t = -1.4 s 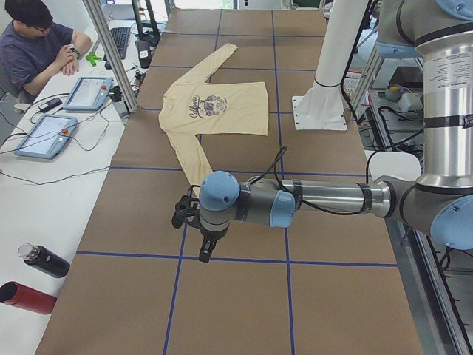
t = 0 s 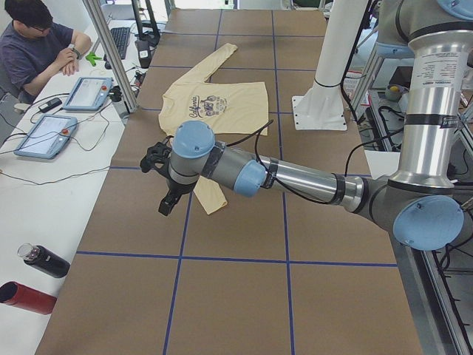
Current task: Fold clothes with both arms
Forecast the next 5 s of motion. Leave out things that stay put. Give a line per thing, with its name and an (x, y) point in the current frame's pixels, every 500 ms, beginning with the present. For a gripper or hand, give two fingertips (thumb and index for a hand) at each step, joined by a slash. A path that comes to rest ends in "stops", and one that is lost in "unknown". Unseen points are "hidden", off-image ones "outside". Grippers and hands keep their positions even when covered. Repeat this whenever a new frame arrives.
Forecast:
hand on the left: (72, 47)/(76, 54) (73, 48)/(77, 55) (73, 49)/(78, 55) (73, 50)/(79, 56) (70, 51)/(77, 57) (68, 53)/(75, 59) (65, 52)/(73, 59) (62, 50)/(73, 59) (59, 48)/(72, 58) (64, 52)/(73, 59) (67, 55)/(74, 61)
robot's left gripper: (167, 211)/(184, 188) (161, 202)/(178, 181) (165, 200)/(182, 180) stops
robot's right gripper: (226, 5)/outside (223, 18)/(222, 12) (222, 34)/(222, 28) (226, 40)/(225, 35) (226, 42)/(226, 38) (227, 44)/(226, 40) (227, 46)/(227, 42) stops

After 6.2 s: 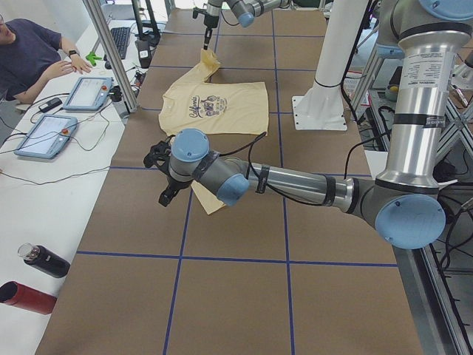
robot's left gripper: (167, 201)/(184, 181) (168, 201)/(184, 181) (168, 202)/(184, 182) (168, 202)/(184, 182) (168, 202)/(184, 182) (170, 202)/(186, 182) (181, 204)/(194, 185) (197, 210)/(207, 191) (207, 208)/(216, 190) (214, 207)/(223, 191) (217, 207)/(223, 195)
robot's right gripper: (205, 48)/(205, 48) (191, 76)/(191, 75) (181, 95)/(182, 95) (185, 111)/(185, 111) (184, 115)/(186, 112) (178, 107)/(183, 99) (181, 84)/(186, 75) (197, 54)/(198, 46) (216, 39)/(214, 31) (223, 38)/(221, 30) (223, 38)/(221, 31)

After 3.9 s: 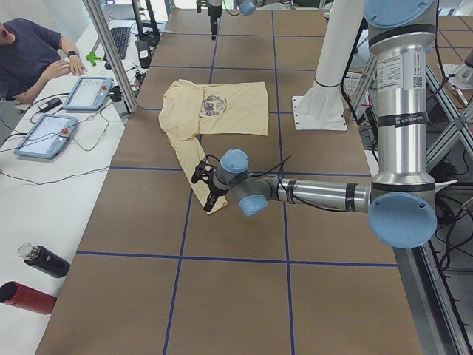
yellow long-sleeved shirt: (207, 119) (207, 119) (207, 119) (207, 119) (207, 119) (207, 119) (207, 118) (207, 116) (208, 114) (208, 111) (209, 110)
robot's left gripper: (206, 208)/(215, 190) (214, 207)/(222, 190) (216, 207)/(223, 194) (218, 205)/(222, 198) (221, 202)/(221, 201) (221, 197)/(221, 197) (213, 177)/(213, 177) (200, 138)/(200, 138) (195, 100)/(195, 100) (187, 74)/(187, 74) (195, 73)/(195, 73)
robot's right gripper: (213, 40)/(212, 32) (223, 38)/(221, 30) stops

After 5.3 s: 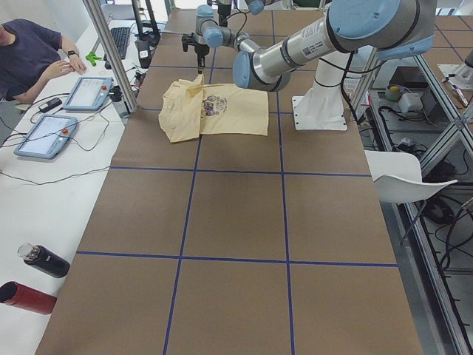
hand on the right: (70, 68)/(78, 74) (70, 68)/(76, 74) (69, 67)/(74, 73) (68, 66)/(72, 72) (67, 64)/(70, 70) (67, 64)/(69, 69) (67, 63)/(69, 68) (66, 62)/(68, 67) (65, 61)/(66, 67) (63, 61)/(59, 67) (63, 61)/(60, 68)
robot's left gripper: (200, 74)/(200, 74) (202, 70)/(200, 63) (205, 73)/(203, 61) (212, 96)/(214, 84) (224, 119)/(228, 105) (241, 131)/(245, 117) (258, 133)/(259, 121) (265, 135)/(265, 126) (265, 135)/(266, 127) stops
robot's right gripper: (222, 38)/(220, 31) (222, 38)/(220, 31) (221, 40)/(219, 33) (223, 48)/(223, 41) (234, 59)/(235, 52) (252, 66)/(252, 58) (256, 67)/(256, 59) stops

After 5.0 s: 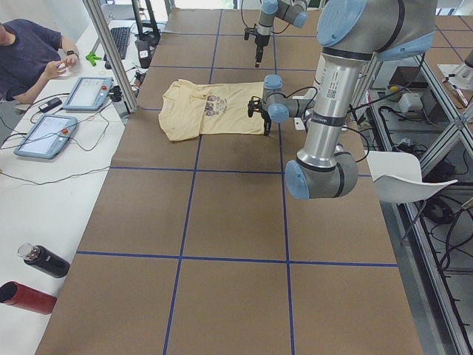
yellow long-sleeved shirt: (209, 109) (209, 109) (209, 109) (209, 109) (209, 108) (209, 108) (209, 108) (210, 108) (210, 107) (211, 106) (226, 107)
hand on the left: (63, 61)/(67, 68) (62, 63)/(67, 68) (61, 66)/(64, 71) (59, 69)/(62, 73) stops
robot's left gripper: (266, 136)/(266, 130) (266, 131)/(266, 131) (266, 127)/(266, 127) (266, 124)/(267, 124) (267, 123)/(267, 122) (268, 121)/(268, 121) (269, 120)/(269, 120) (270, 120)/(270, 120) (270, 120)/(270, 120) (271, 115)/(271, 114) (286, 103)/(286, 102)
robot's right gripper: (257, 67)/(257, 60) (257, 68)/(257, 60) (258, 71)/(258, 63) (257, 74)/(257, 66) (261, 80)/(261, 73) (264, 84)/(265, 79) (264, 85)/(264, 81) (264, 86)/(264, 82) (263, 84)/(263, 84) (263, 77)/(263, 77) (278, 62)/(278, 62)

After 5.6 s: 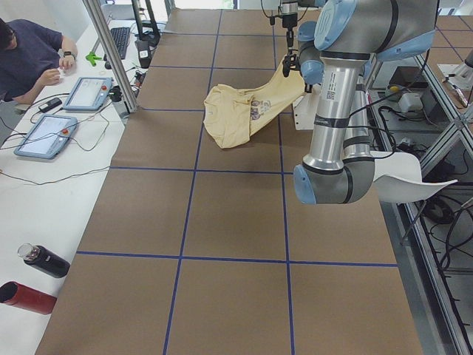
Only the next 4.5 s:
yellow long-sleeved shirt: (246, 109) (242, 111) (238, 113) (234, 115) stops
robot's left gripper: (309, 93)/(309, 92) (288, 107)/(288, 107) (256, 116)/(256, 116) (239, 117)/(239, 116) (226, 133)/(226, 133) (221, 135)/(221, 135) (218, 134)/(220, 129) (220, 137)/(225, 124) (241, 138)/(244, 124) (259, 139)/(260, 126)
robot's right gripper: (290, 55)/(290, 55) (271, 67)/(271, 67) (245, 72)/(245, 72) (234, 70)/(234, 70) (225, 80)/(225, 80) (221, 81)/(221, 81) (217, 80)/(219, 78) (213, 75)/(217, 67) (212, 72)/(214, 64) (212, 71)/(214, 63)

